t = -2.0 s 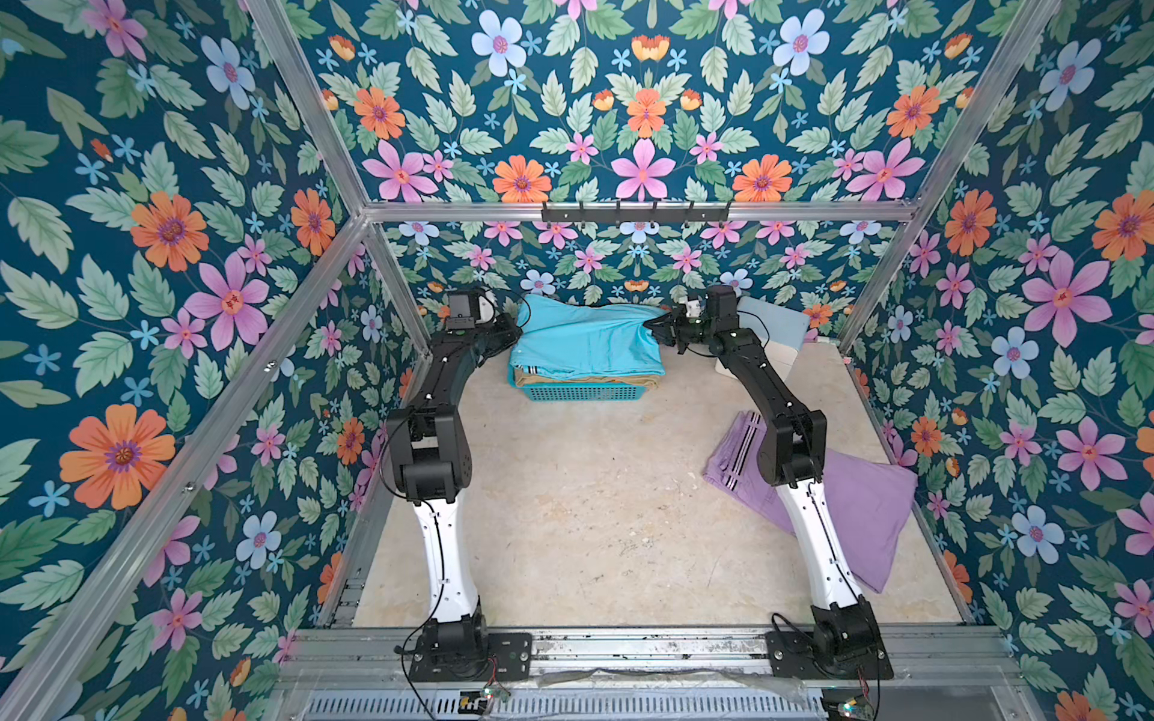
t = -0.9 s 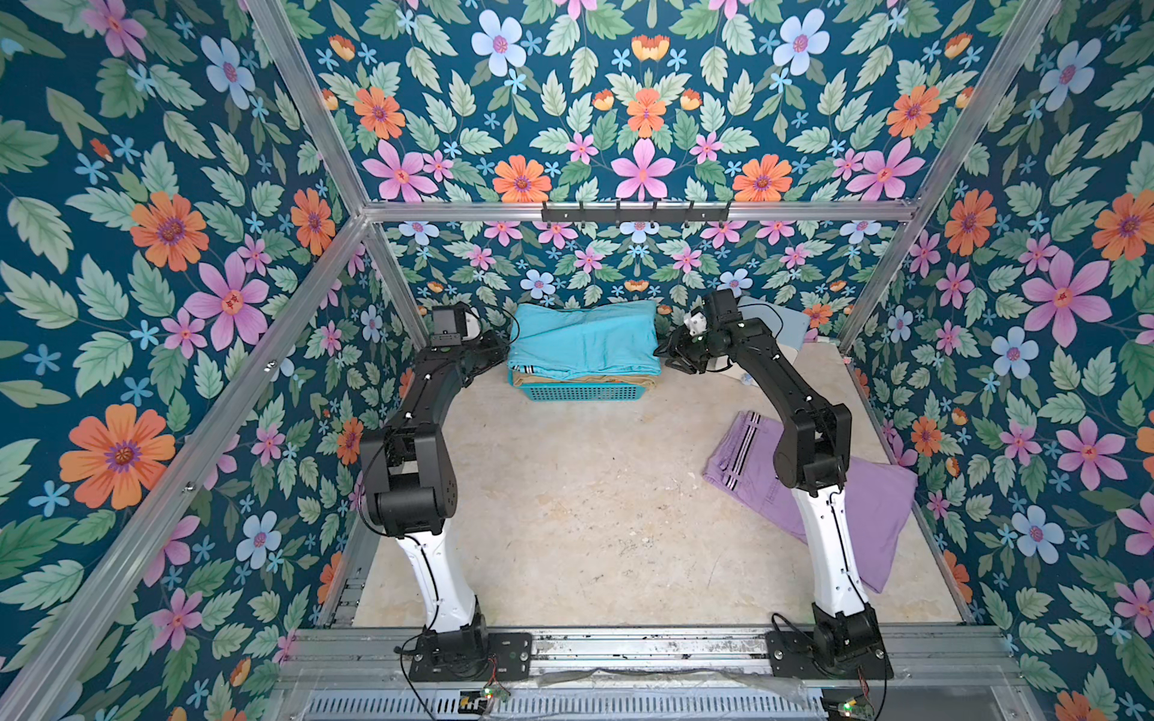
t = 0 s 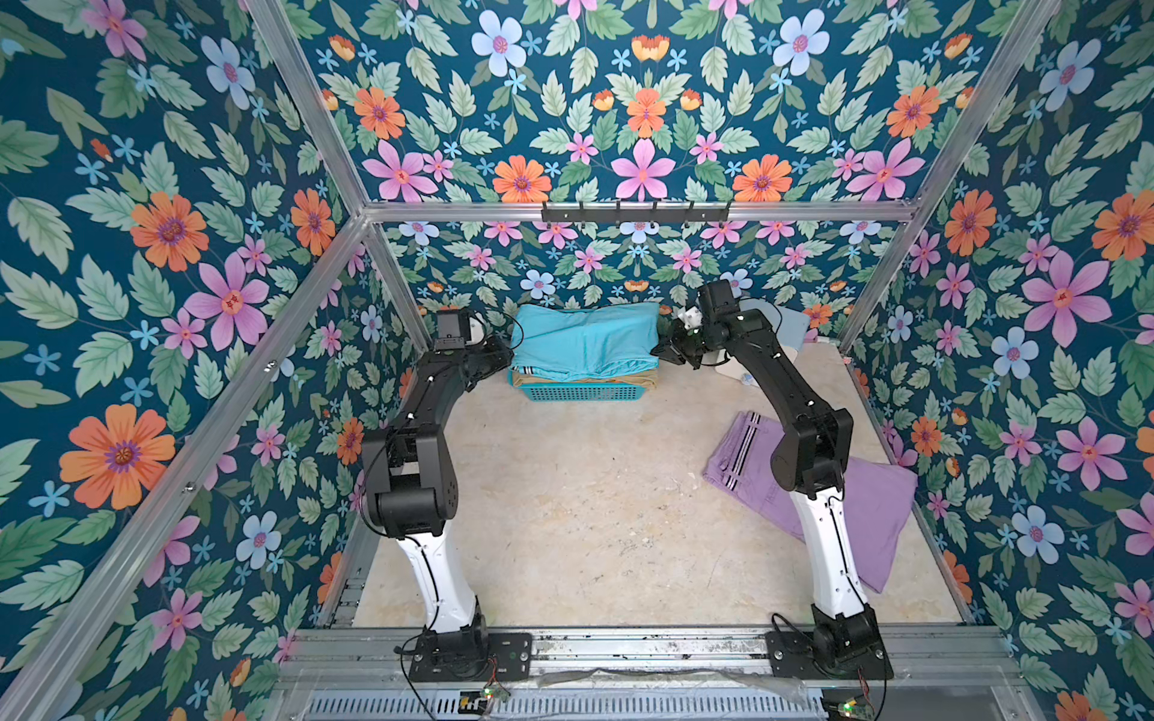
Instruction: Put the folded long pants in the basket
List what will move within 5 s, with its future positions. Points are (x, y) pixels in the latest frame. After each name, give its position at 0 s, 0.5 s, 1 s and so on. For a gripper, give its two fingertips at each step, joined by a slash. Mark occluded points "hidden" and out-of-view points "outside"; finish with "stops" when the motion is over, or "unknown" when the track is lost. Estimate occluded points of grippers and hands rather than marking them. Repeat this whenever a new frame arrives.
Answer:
folded purple pants: (815, 494) (815, 494) (815, 494) (796, 491) (705, 471) (709, 472) (710, 472) (691, 473) (662, 475) (656, 474) (649, 474)
robot's left gripper: (505, 358)/(514, 353) (517, 344)/(525, 340) (518, 355)/(535, 347) (578, 439)/(596, 435) (573, 480)/(596, 473) (602, 485)/(625, 478) (621, 480)/(627, 479) (599, 482)/(600, 482) (575, 488)/(576, 488) (568, 488)/(570, 488) (562, 480)/(563, 480)
robot's right gripper: (653, 352)/(654, 353) (661, 359)/(673, 369) (709, 372)/(728, 386) (732, 460)/(744, 466) (640, 472)/(656, 481) (701, 477)/(717, 489) (703, 480)/(720, 491) (734, 465)/(756, 482) (729, 465)/(749, 482) (715, 472)/(715, 472) (716, 469)/(717, 470)

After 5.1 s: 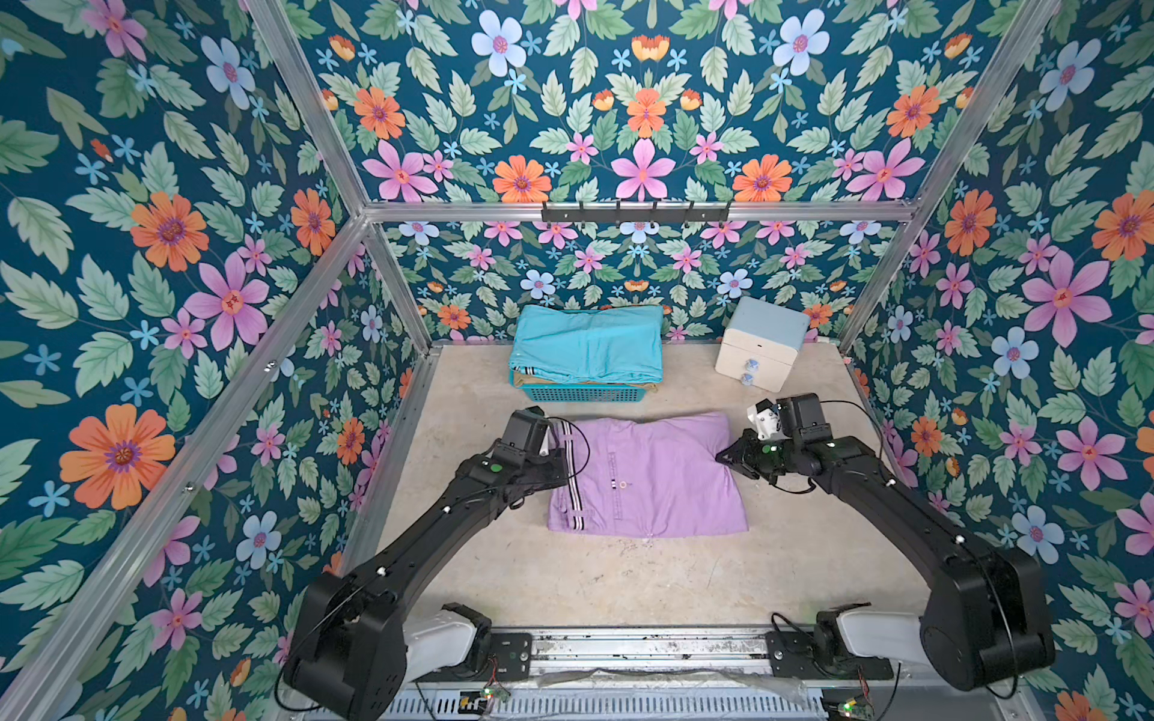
folded purple pants: (647, 474) (623, 388) (597, 338) (584, 328) (584, 333) stops
robot's left gripper: (561, 469)/(563, 469) (537, 371)/(538, 371) (519, 315)/(520, 315) (514, 316)/(515, 315) (516, 318)/(517, 317) (516, 326)/(519, 324) (477, 322)/(494, 308) (469, 359)/(490, 344) (483, 373)/(499, 360) (481, 429)/(520, 419) (450, 459)/(491, 444)
robot's right gripper: (717, 458)/(719, 459) (705, 373)/(707, 374) (669, 314)/(670, 316) (656, 320)/(656, 321) (655, 320)/(656, 321) (655, 325)/(657, 327) (670, 306)/(679, 321) (664, 337)/(675, 351) (676, 352)/(689, 366) (733, 421)/(768, 427) (782, 445)/(828, 460)

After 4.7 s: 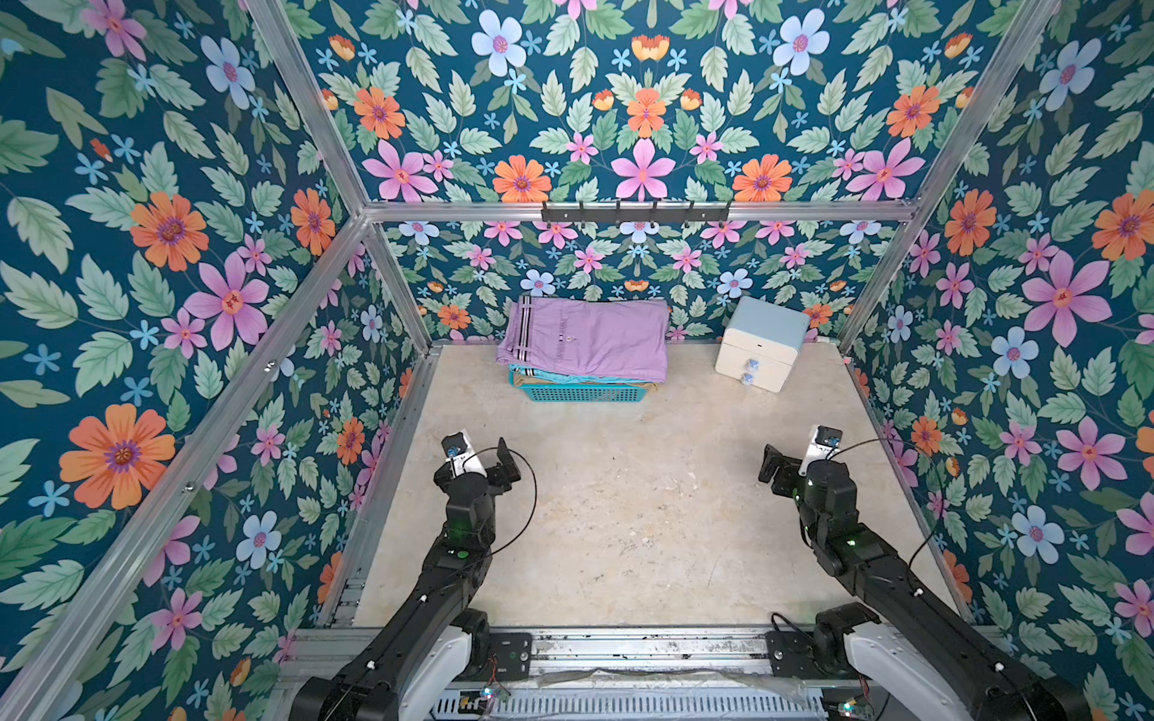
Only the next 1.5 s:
robot's right gripper: (766, 449)/(811, 459) (793, 450)/(840, 467) (794, 456)/(837, 472) (797, 438)/(840, 453)

